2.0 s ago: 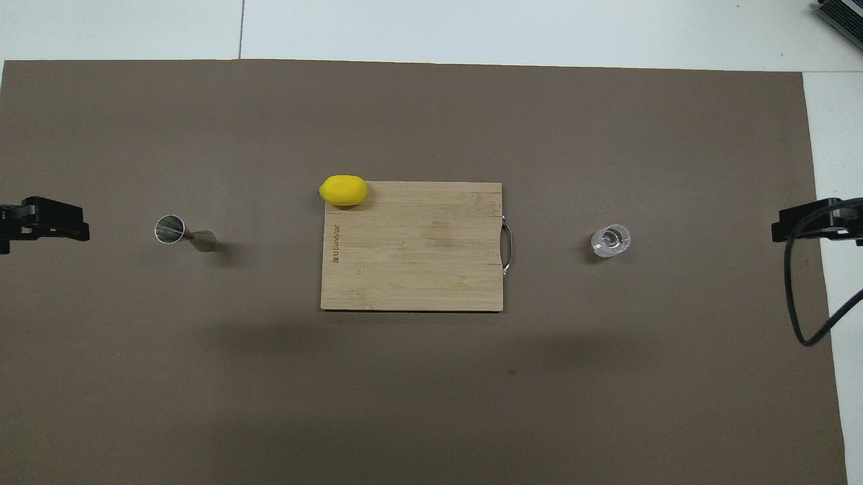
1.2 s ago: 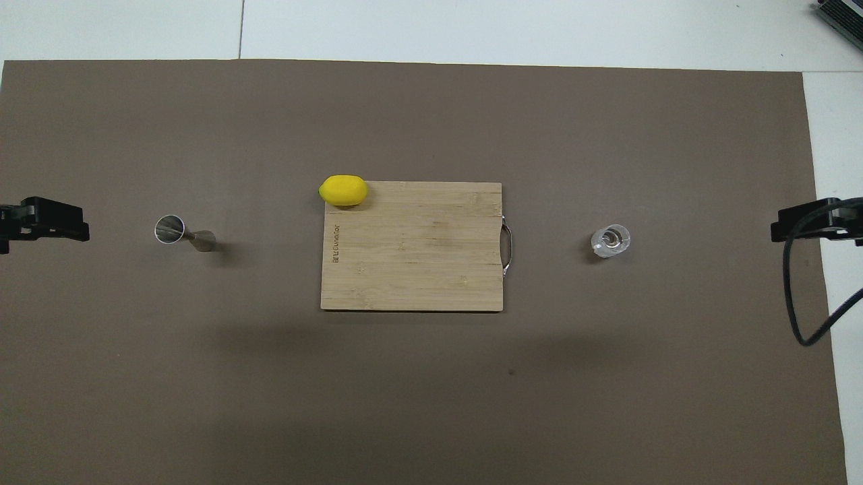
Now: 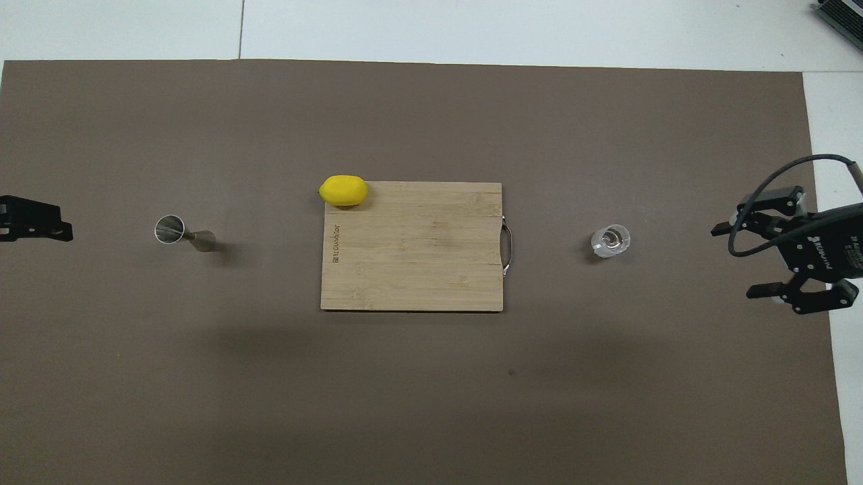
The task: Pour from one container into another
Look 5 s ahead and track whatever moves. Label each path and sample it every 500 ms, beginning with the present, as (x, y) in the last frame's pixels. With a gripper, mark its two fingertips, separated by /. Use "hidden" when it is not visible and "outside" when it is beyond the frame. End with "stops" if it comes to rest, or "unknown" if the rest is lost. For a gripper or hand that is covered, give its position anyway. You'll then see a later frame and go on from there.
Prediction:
robot's left gripper: (67, 234)/outside (72, 208)/(18, 215) (82, 203)/(49, 180) (78, 205)/(56, 168) (111, 218)/(98, 174) (125, 235)/(116, 184) (154, 258)/(147, 209) (166, 260)/(158, 210) (171, 255)/(162, 205) (180, 254)/(173, 204) (180, 253)/(174, 206)
robot's right gripper: (752, 289)/(717, 233) (723, 277)/(708, 214) (697, 264)/(694, 205) (676, 265)/(674, 212) (663, 274)/(659, 227) (650, 260)/(649, 214) (634, 263)/(631, 218) (617, 256)/(616, 211) (611, 258)/(610, 214) (607, 258)/(605, 214) (604, 255)/(603, 210)

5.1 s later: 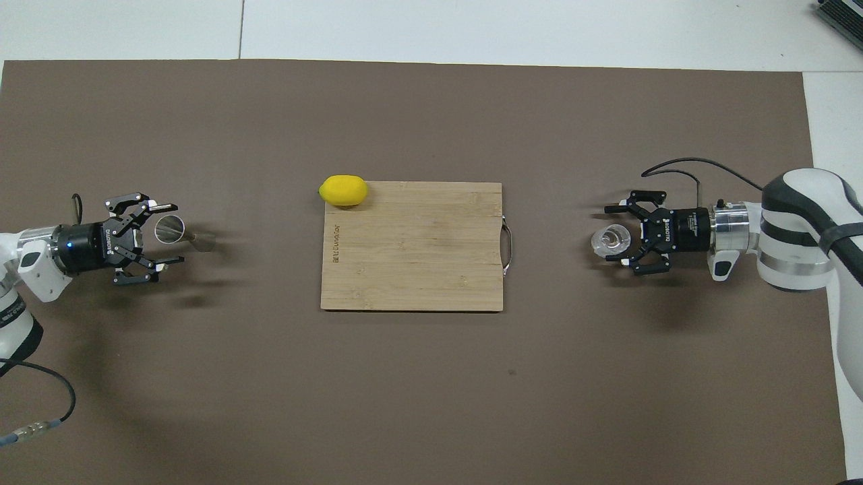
steel jigger: (185, 234) (185, 234) (185, 236) (196, 237) (231, 238) (284, 238) (339, 229) (397, 226) (422, 230) stops
clear shot glass: (611, 241) (611, 237) (610, 238) (610, 239) (610, 240) (610, 240) (610, 237) (607, 233) (597, 224) (579, 217) (546, 213)
robot's left gripper: (179, 254)/(172, 207) (178, 251)/(173, 209) (180, 244)/(176, 216) (185, 243)/(182, 215) (215, 241)/(216, 213) (279, 242)/(281, 213) (338, 229)/(336, 200) (402, 223)/(397, 195) (434, 229)/(426, 203) (429, 229)/(420, 204) (436, 232)/(427, 206)
robot's right gripper: (604, 254)/(602, 211) (601, 250)/(600, 215) (599, 251)/(598, 216) (597, 253)/(595, 217) (600, 253)/(598, 217) (600, 253)/(598, 217) (597, 249)/(596, 222) (597, 245)/(596, 220) (586, 239)/(582, 212) (567, 233)/(563, 204) (535, 230)/(531, 200)

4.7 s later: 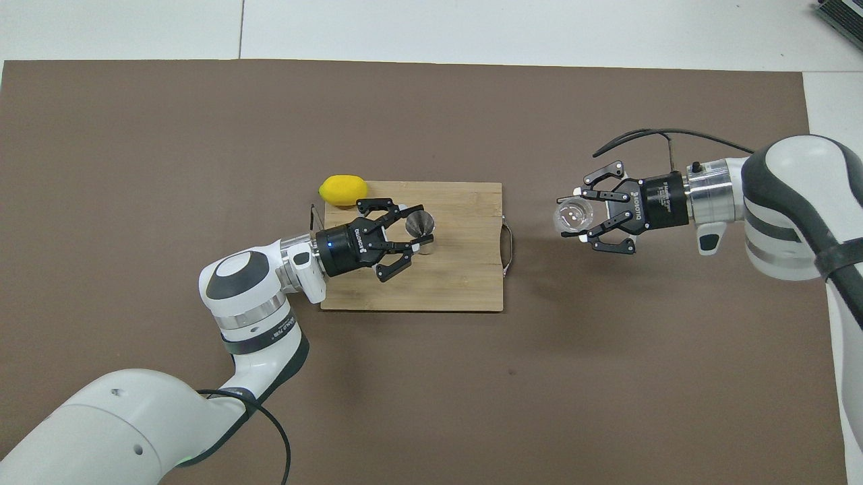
clear shot glass: (573, 216) (533, 212) (514, 212) (497, 211) (483, 206) (466, 211) (464, 221) (459, 226) (453, 227) (451, 231) (449, 235)
robot's left gripper: (431, 230)/(422, 204) (436, 232)/(427, 206) (434, 246)/(417, 199) (432, 253)/(416, 207) (428, 272)/(413, 227) (398, 266)/(382, 221) (339, 263)/(326, 215) (270, 277)/(263, 226) (194, 293)/(194, 240) (106, 301)/(113, 244) (40, 318)/(50, 253)
robot's right gripper: (557, 232)/(553, 203) (523, 231)/(520, 201) (509, 232)/(505, 203) (489, 229)/(487, 199) (475, 223)/(475, 193) (459, 230)/(458, 200) (455, 244)/(451, 215) (454, 244)/(451, 215) (452, 243)/(448, 213) (450, 248)/(445, 219) (451, 252)/(444, 223)

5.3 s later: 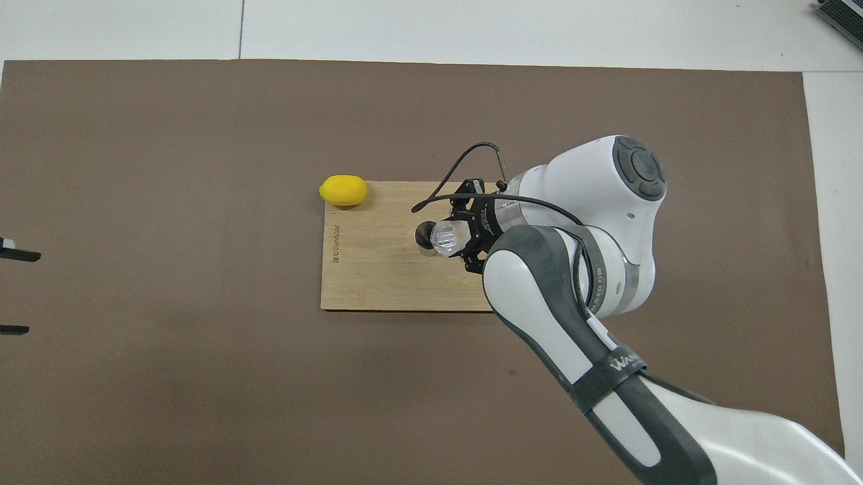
robot's left gripper: (22, 328)/(30, 261) (51, 334)/(34, 275) (52, 330)/(5, 288) (52, 321)/outside (49, 311)/outside (44, 302)/outside (84, 254)/(5, 263) (89, 247)/(14, 255) (91, 245)/(15, 253) (94, 239)/(20, 247) (101, 232)/(28, 239)

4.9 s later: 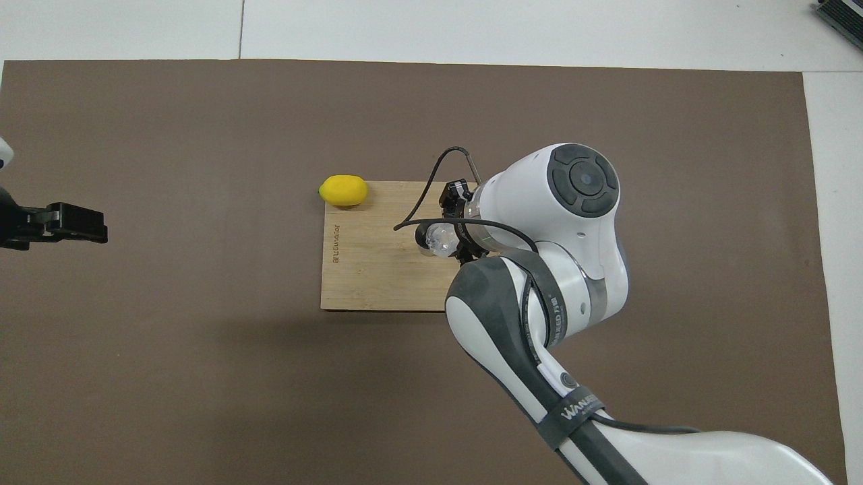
clear shot glass: (442, 238) (447, 231) (464, 215) (529, 171) (590, 158) (596, 186) (593, 208) (599, 216) (601, 220) stops
robot's left gripper: (100, 232)/(28, 240) (107, 232)/(34, 239) (111, 233)/(37, 239) (110, 233)/(36, 239) (110, 233)/(37, 239) (111, 233)/(37, 240) (102, 243)/(26, 251) (91, 248)/(13, 256) stops
robot's right gripper: (452, 250)/(443, 222) (457, 243)/(450, 214) (460, 229)/(456, 199) (513, 191)/(515, 160) (589, 174)/(595, 146) (580, 205)/(586, 178) (575, 223)/(578, 198) (587, 227)/(591, 202) (585, 232)/(589, 207) (584, 234)/(588, 211) (584, 239)/(589, 210)

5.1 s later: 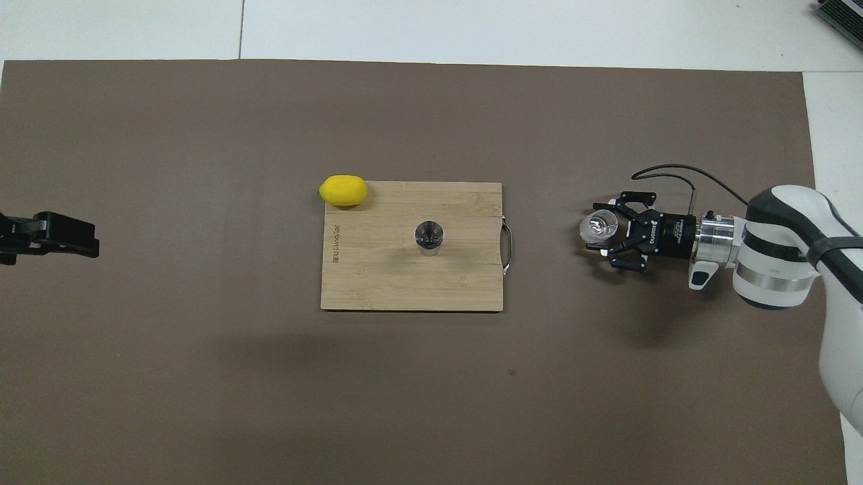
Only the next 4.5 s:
robot's right gripper: (585, 242)/(590, 207) (592, 241)/(599, 195) (630, 249)/(626, 196) (679, 241)/(649, 197) (711, 216)/(659, 188) (765, 217)/(698, 202) (831, 222)/(752, 211) (817, 229)/(742, 217) (830, 247)/(754, 234) (835, 247)/(759, 236)

